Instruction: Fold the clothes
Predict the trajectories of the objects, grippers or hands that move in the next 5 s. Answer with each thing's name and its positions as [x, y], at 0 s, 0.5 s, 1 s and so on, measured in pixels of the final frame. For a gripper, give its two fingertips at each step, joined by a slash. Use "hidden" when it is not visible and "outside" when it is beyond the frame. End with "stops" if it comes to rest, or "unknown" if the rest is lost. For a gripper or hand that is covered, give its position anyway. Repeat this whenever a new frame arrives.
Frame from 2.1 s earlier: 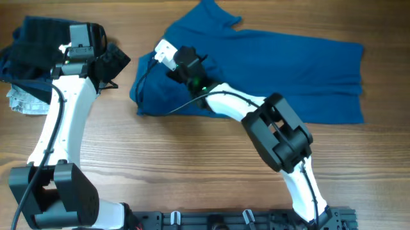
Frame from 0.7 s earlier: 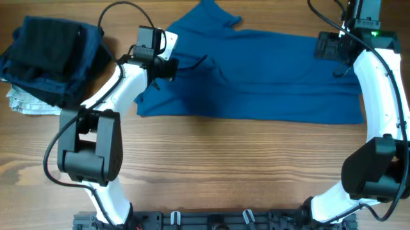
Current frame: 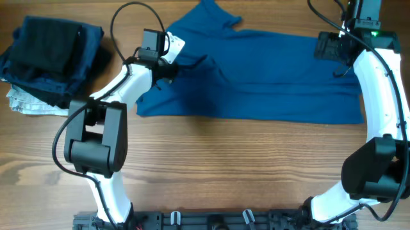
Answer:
robot's left gripper: [167, 63]/[173, 67] [174, 46]/[176, 47] [160, 51]/[174, 52] [202, 80]/[208, 81] [225, 91]/[227, 92] [234, 87]/[236, 88] [236, 84]/[242, 85] [231, 88]/[247, 80] [234, 82]/[236, 80] [229, 86]/[242, 76] [232, 88]/[239, 82]

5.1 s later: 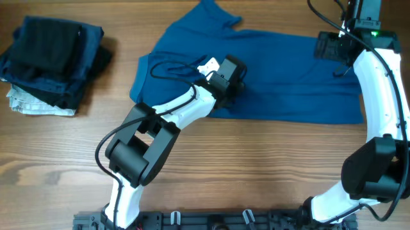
robot's left gripper: [232, 87]/[238, 81] [229, 89]/[234, 84] [233, 83]/[233, 83] [232, 73]/[233, 73] [230, 56]/[243, 47] [141, 58]/[167, 39] [140, 58]/[166, 39] [140, 58]/[167, 39] [143, 51]/[168, 33] [243, 91]/[243, 91] [242, 101]/[242, 101]
robot's right gripper: [322, 48]/[357, 53] [322, 48]/[357, 53] [322, 48]/[357, 53] [322, 48]/[357, 53] [322, 48]/[357, 53] [305, 45]/[316, 47] [276, 98]/[276, 98] [276, 100]/[276, 100] [280, 90]/[280, 90] [280, 88]/[281, 88] [275, 93]/[275, 93]

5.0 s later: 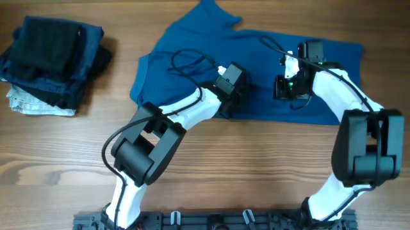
blue T-shirt: [242, 73] [242, 73] [242, 73] [242, 73] [242, 73] [242, 73] [242, 73] [242, 73] [242, 73] [242, 73] [247, 81]
robot's left gripper: [242, 101]/[242, 101] [242, 101]/[242, 101] [242, 102]/[242, 102] [241, 102]/[241, 102] [240, 102]/[240, 102] [240, 102]/[240, 102] [240, 102]/[240, 102] [169, 63]/[169, 63] [149, 77]/[149, 77] [153, 76]/[153, 76] [152, 90]/[152, 90]
robot's right gripper: [275, 93]/[275, 93] [274, 93]/[274, 93] [274, 88]/[274, 88] [286, 70]/[286, 70] [295, 83]/[295, 83] [293, 86]/[293, 86] [304, 69]/[304, 69] [331, 70]/[334, 71] [324, 101]/[324, 101] [313, 105]/[313, 105] [325, 122]/[325, 122]

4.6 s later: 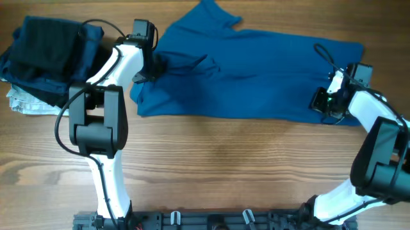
blue T-shirt: [242, 73] [249, 83] [254, 91] [255, 93] [255, 93] [255, 93] [247, 91] [242, 89] stops
robot's left gripper: [152, 76]/[152, 76] [155, 93]/[155, 93] [159, 110]/[159, 110] [157, 92]/[161, 91] [177, 37]/[179, 36] [177, 58]/[178, 58] [164, 63]/[164, 63] [160, 48]/[161, 47] [165, 51]/[189, 44] stops
robot's right gripper: [314, 106]/[315, 106] [328, 125]/[328, 125] [336, 130]/[336, 130] [345, 84]/[359, 93] [351, 73]/[380, 90] stops

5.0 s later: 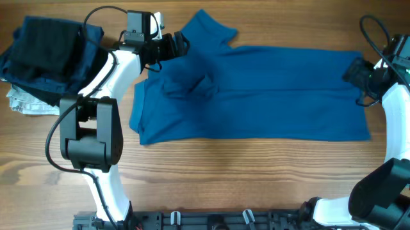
robot's left gripper: [166, 51]/[189, 44] [165, 51]/[189, 44] [174, 16]/[193, 14] outside [185, 13]/[209, 13] [177, 33]/[199, 34] [169, 24]/[194, 26] [176, 21]/[201, 22] [184, 25]/[189, 26] [183, 27]/[190, 27] [185, 27]/[186, 27]
robot's right gripper: [351, 73]/[381, 90] [351, 73]/[381, 90] [354, 59]/[383, 77] [336, 55]/[355, 64] [317, 59]/[338, 62] [316, 58]/[340, 63] [320, 52]/[346, 58] [325, 47]/[352, 54] [356, 50]/[375, 57] [347, 56]/[369, 61] [352, 58]/[353, 58]

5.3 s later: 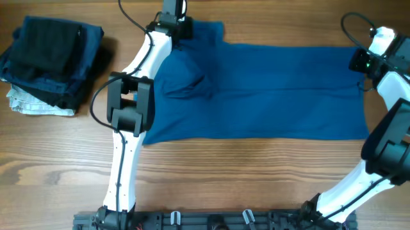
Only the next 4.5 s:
blue T-shirt: [243, 88] [245, 93] [247, 102] [239, 109] [234, 114] stops
robot's left gripper: [185, 26]/[185, 26] [168, 24]/[168, 24] [156, 60]/[156, 60] [152, 88]/[152, 88] [144, 112]/[144, 112] [139, 116]/[143, 116] [147, 85]/[156, 82] [161, 74]/[161, 74] [153, 92]/[153, 92] [153, 107]/[153, 107]
robot's right gripper: [357, 53]/[357, 53] [356, 55]/[356, 55] [375, 74]/[375, 74] [365, 97]/[365, 97] [351, 126]/[351, 126] [350, 127]/[350, 127] [341, 95]/[352, 102] [254, 76]/[254, 76] [276, 76]/[276, 76] [261, 83]/[262, 83]

